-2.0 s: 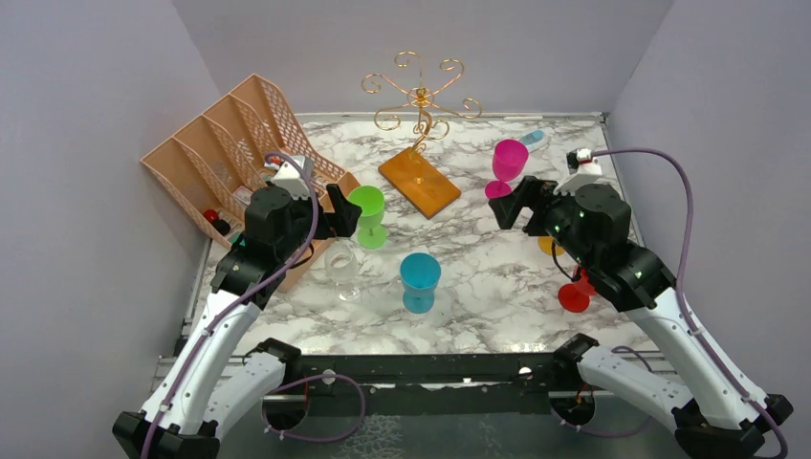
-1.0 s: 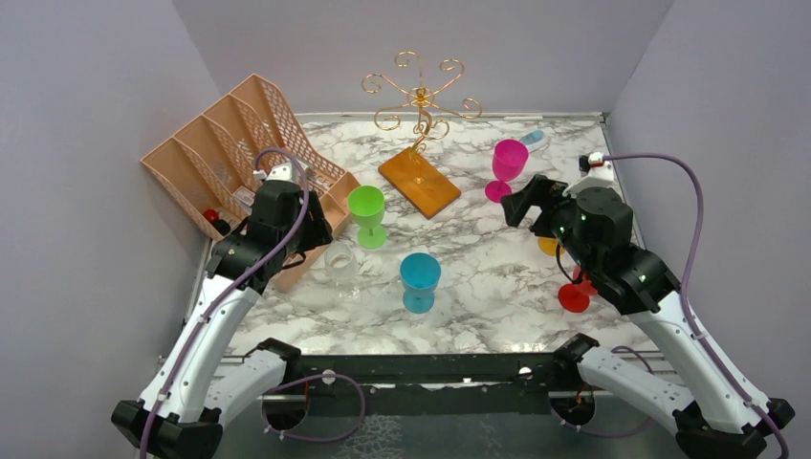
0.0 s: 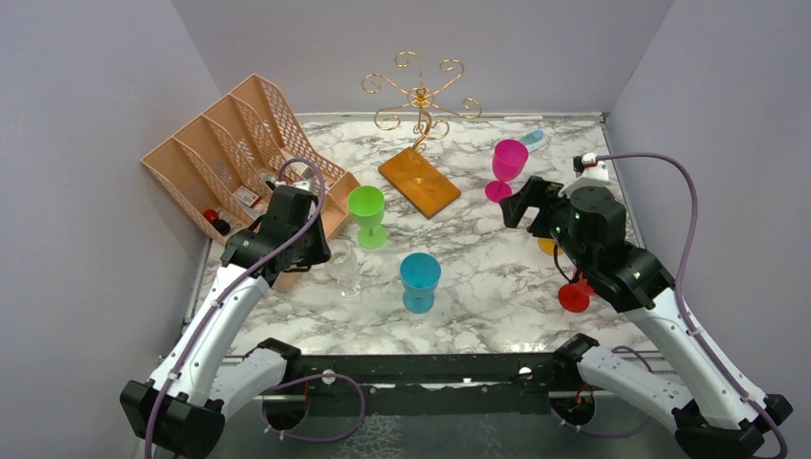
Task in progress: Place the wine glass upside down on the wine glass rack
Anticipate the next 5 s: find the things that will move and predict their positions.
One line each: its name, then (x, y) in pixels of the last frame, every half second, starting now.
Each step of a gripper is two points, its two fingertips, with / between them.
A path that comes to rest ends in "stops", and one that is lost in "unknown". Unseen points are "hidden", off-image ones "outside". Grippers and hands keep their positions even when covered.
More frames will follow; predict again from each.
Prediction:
clear wine glass: (343, 268) (347, 259) (345, 249) (340, 228) (366, 221) (383, 228) (382, 229) (381, 230) (382, 231) (388, 224) (413, 182)
robot's left gripper: (323, 253)/(329, 252) (326, 253)/(326, 253) (319, 241)/(319, 241) (309, 222)/(309, 222) (329, 211)/(329, 211) (346, 213)/(346, 213) (350, 209)/(350, 209) (352, 206)/(352, 206) (350, 200)/(350, 200) (352, 204)/(352, 204) (320, 206)/(347, 199)
robot's right gripper: (503, 199)/(542, 205) (502, 203)/(540, 205) (481, 212)/(513, 201) (459, 205)/(480, 174) (448, 244)/(451, 211) (438, 247)/(438, 220) (435, 251)/(434, 231) (431, 258)/(430, 244) (428, 260)/(428, 248) (425, 271)/(425, 269) (433, 246)/(433, 244)

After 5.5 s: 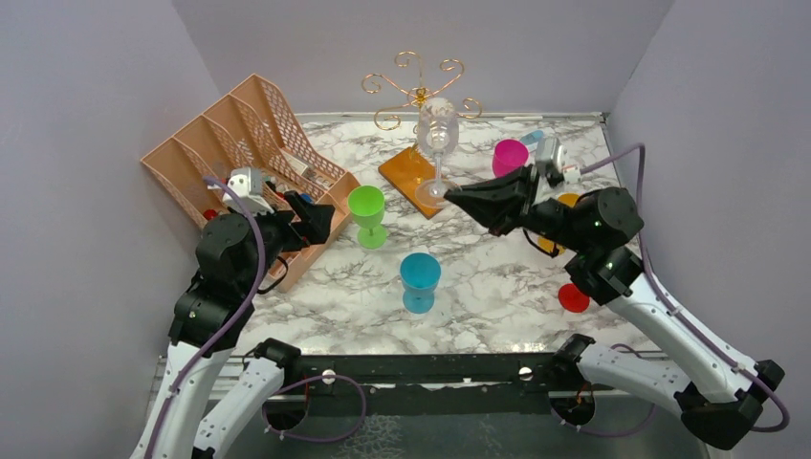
clear wine glass: (437, 142) (425, 77) (452, 43) (442, 44) (433, 50) (428, 60) (431, 68) (438, 75) (450, 78) (458, 81) (458, 80)
robot's left gripper: (295, 210)/(332, 205) (303, 228)/(341, 226) stops
robot's right gripper: (447, 191)/(447, 189) (410, 105)/(412, 104) (446, 48)/(447, 48) (436, 45)/(437, 45) (430, 52)/(431, 52) (425, 64)/(426, 65) (426, 72)/(427, 72) (438, 72)/(439, 72) (448, 69)/(449, 69) (454, 71)/(455, 72) (456, 66)/(456, 67)

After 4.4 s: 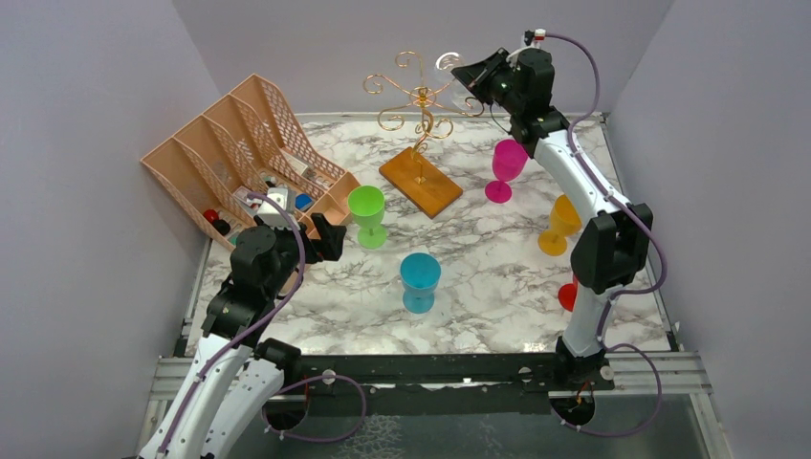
clear wine glass: (457, 81) (458, 80) (459, 80) (460, 77) (459, 79) (457, 84) (454, 90) (451, 96) stops
robot's right gripper: (454, 71)/(455, 72) (456, 66)/(456, 67) (458, 64)/(458, 65) (460, 60)/(461, 61) (458, 63)/(458, 64) (455, 61)/(455, 62) (453, 56)/(455, 62) (452, 55)/(456, 64) (456, 60)/(463, 70) (468, 83)/(479, 89) (494, 145)/(528, 144)

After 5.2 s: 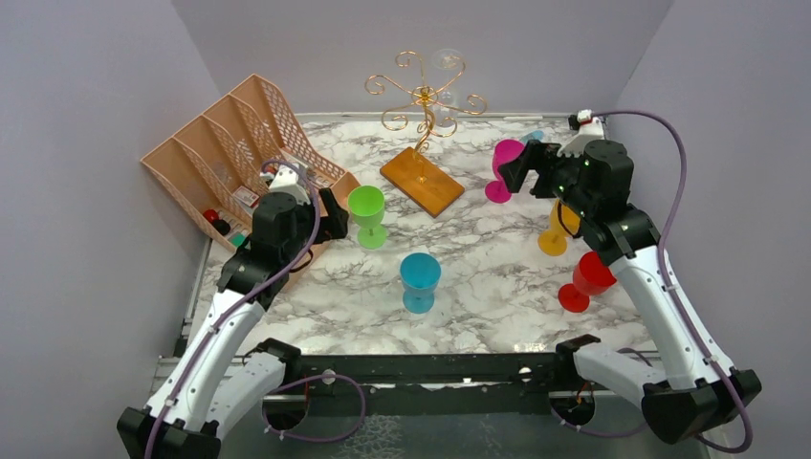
green wine glass: (367, 214) (367, 214) (367, 214) (368, 216) (369, 217) (363, 206) (357, 197) (362, 197) (374, 208) stops
robot's left gripper: (311, 216)/(346, 212) (331, 212)/(354, 206) (342, 208)/(357, 205) (347, 204)/(351, 203) (346, 203)/(346, 203) (338, 194)/(338, 194) (326, 185)/(326, 185) (327, 181)/(327, 181) (342, 191)/(342, 191) (349, 196)/(349, 196) (349, 195)/(349, 195)
robot's right gripper: (501, 166)/(537, 167) (500, 204)/(532, 201) (499, 219)/(527, 218) (493, 224)/(518, 219) (487, 228)/(507, 219) (473, 220)/(492, 211) (435, 222)/(451, 204) (425, 244)/(430, 212) (426, 246)/(429, 217) stops

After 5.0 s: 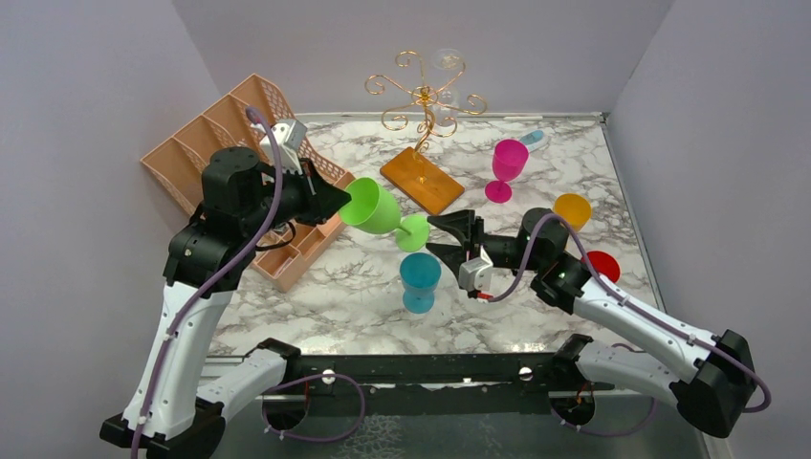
green wine glass: (379, 212) (385, 212) (393, 211) (410, 198) (442, 135) (465, 103) (483, 93) (495, 86) (478, 93) (472, 100) (471, 106)
robot's left gripper: (350, 195)/(350, 195) (358, 194)/(358, 194) (341, 185)/(357, 186) (309, 180)/(349, 181) (310, 205)/(349, 206) (313, 221)/(350, 223) stops
robot's right gripper: (425, 246)/(426, 221) (426, 238)/(427, 230) (427, 247)/(427, 246) (431, 247)/(431, 246) (444, 194)/(445, 193) (445, 117)/(445, 116) (488, 87)/(489, 87) (491, 90)/(492, 90) (476, 89)/(476, 90) (469, 95)/(469, 95) (467, 102)/(468, 103)

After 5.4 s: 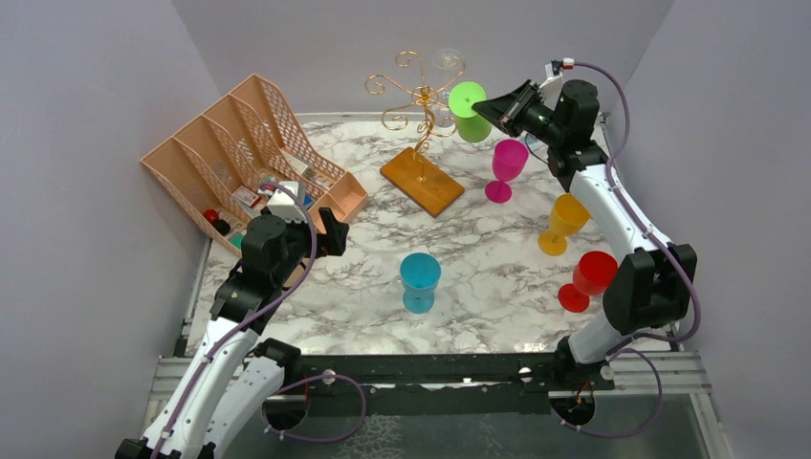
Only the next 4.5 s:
green wine glass: (470, 112) (474, 120) (476, 129) stops
robot's left gripper: (309, 222)/(347, 224) (309, 222)/(346, 224) (310, 223)/(347, 225) (312, 229)/(348, 228) (339, 236)/(368, 238) (356, 241)/(382, 242) (372, 248)/(393, 248) (388, 260)/(406, 261) (393, 264)/(408, 265) (398, 258)/(399, 258)
robot's right gripper: (474, 106)/(475, 107) (482, 109)/(483, 110) (489, 111)/(489, 112) (491, 106)/(491, 116) (495, 115)/(501, 130) (501, 156)/(519, 165) (506, 183)/(531, 187) (513, 191)/(540, 202) (515, 204)/(540, 209) (508, 213)/(528, 214)

